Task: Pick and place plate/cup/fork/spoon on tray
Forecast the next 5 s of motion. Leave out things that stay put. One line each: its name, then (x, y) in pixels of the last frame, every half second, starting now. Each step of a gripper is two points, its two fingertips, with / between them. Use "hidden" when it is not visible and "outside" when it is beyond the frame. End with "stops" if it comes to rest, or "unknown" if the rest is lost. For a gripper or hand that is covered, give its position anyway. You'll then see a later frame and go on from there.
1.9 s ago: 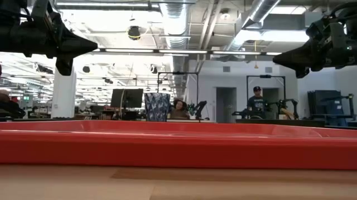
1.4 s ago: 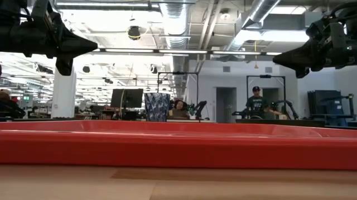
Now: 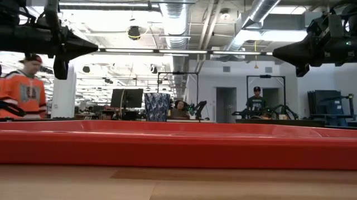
robot's left gripper: (98, 49)/(98, 49) (95, 26)/(94, 19) (118, 7)/outside (163, 40)/(168, 28) (188, 66)/(194, 52) (222, 98)/(230, 85) (223, 107)/(235, 96) (222, 104)/(234, 93) (216, 46)/(225, 31) (145, 33)/(154, 23) (125, 40)/(133, 26)
robot's right gripper: (274, 53)/(273, 56) (279, 17)/(277, 21) (271, 22)/(271, 25) (280, 76)/(282, 77) (293, 95)/(296, 94) (293, 86)/(296, 86) (292, 83)/(296, 83) (290, 82)/(294, 82) (283, 90)/(287, 90) (283, 105)/(286, 104) (287, 108)/(299, 107)

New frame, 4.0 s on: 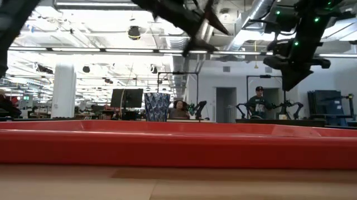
black round plate: (280, 124) (280, 124) (280, 124) (280, 124) (291, 115) (289, 110) (272, 103) (260, 105) (249, 113) (243, 121) (239, 119)
robot's left gripper: (216, 46)/(225, 31) (145, 33)/(154, 23) (125, 40)/(133, 26) (135, 47)/(141, 34) (135, 53)/(141, 40) (135, 53)/(141, 41) (135, 53)/(141, 41) (134, 55)/(140, 42) stops
robot's right gripper: (283, 90)/(287, 90) (283, 105)/(286, 104) (287, 108)/(299, 107) (311, 112)/(329, 109) (324, 127)/(344, 122) (327, 133)/(336, 132) (304, 129)/(304, 129) (293, 129)/(293, 129) (285, 128)/(292, 128) (276, 127)/(284, 129) (273, 128)/(274, 128)

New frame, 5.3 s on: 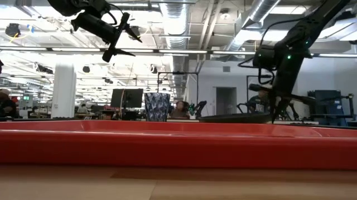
black round plate: (235, 119) (225, 79) (217, 72) (209, 66) (203, 62) (202, 64) (200, 65) (199, 61) (199, 54) (199, 48) (205, 37)
robot's left gripper: (136, 56)/(142, 43) (142, 51)/(148, 38) (162, 48)/(165, 36) (171, 55)/(177, 40) (170, 59)/(176, 44) (173, 56)/(177, 47) (171, 63)/(173, 59) (171, 63)/(171, 61) (170, 62)/(171, 61) (169, 62)/(170, 61) (175, 58)/(176, 58)
robot's right gripper: (270, 118)/(271, 118) (252, 86)/(252, 86) (242, 77)/(242, 77) (235, 78)/(235, 78) (233, 77)/(233, 77) (232, 76)/(232, 77) (230, 76)/(231, 77) (228, 71)/(233, 77) (227, 50)/(231, 60) (230, 40)/(237, 56) (253, 41)/(261, 55)

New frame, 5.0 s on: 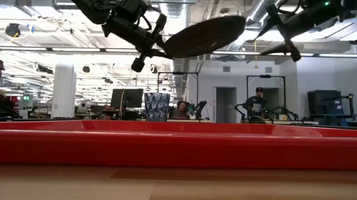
black round plate: (205, 37) (199, 54) (194, 72) (195, 81) (190, 92) (191, 107) (182, 120) (184, 121) stops
robot's left gripper: (175, 58)/(176, 58) (166, 67)/(166, 67) (150, 84)/(150, 84) (140, 97)/(140, 96) (130, 111)/(131, 110) (131, 118)/(132, 117) (120, 123)/(130, 118) (117, 126)/(134, 116) (113, 116)/(137, 103) (127, 93)/(142, 82) (130, 90)/(142, 81)
robot's right gripper: (253, 41)/(261, 55) (258, 46)/(267, 58) stops

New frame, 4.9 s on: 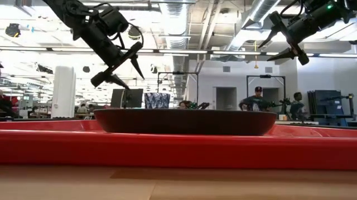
blue faceted cup: (157, 108) (157, 108) (157, 108) (157, 108) (157, 108) (157, 108) (157, 108) (157, 108) (157, 108) (159, 103) (143, 85)
robot's left gripper: (131, 90)/(143, 80) (142, 79)/(151, 67) outside (149, 33)/(158, 24) (142, 74)/(154, 68) (135, 91)/(149, 86) (139, 99)/(152, 93) (144, 97)/(147, 95) (143, 105)/(151, 102) (148, 103)/(148, 103) (133, 87)/(133, 87)

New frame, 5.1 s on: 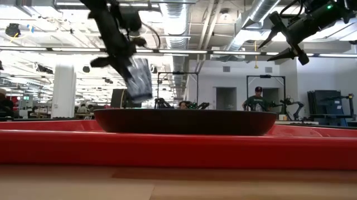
blue faceted cup: (138, 81) (118, 61) (114, 76) (110, 91) (103, 101) (104, 101) stops
robot's left gripper: (127, 79)/(127, 79) (109, 60)/(109, 60) (102, 75)/(102, 75) (106, 86)/(106, 86) (102, 94)/(102, 94) (101, 94)/(102, 94) (100, 94)/(104, 94) (119, 77)/(126, 73) (126, 53)/(134, 49) (92, 78)/(102, 79) (76, 106)/(89, 107)
robot's right gripper: (258, 48)/(267, 60) (258, 48)/(267, 60) (258, 48)/(267, 60) (258, 47)/(266, 60) (258, 47)/(266, 60) (258, 47)/(266, 60) (258, 47)/(266, 60) (257, 48)/(266, 60) (247, 63)/(258, 75) (238, 66)/(248, 78) (239, 66)/(249, 78)

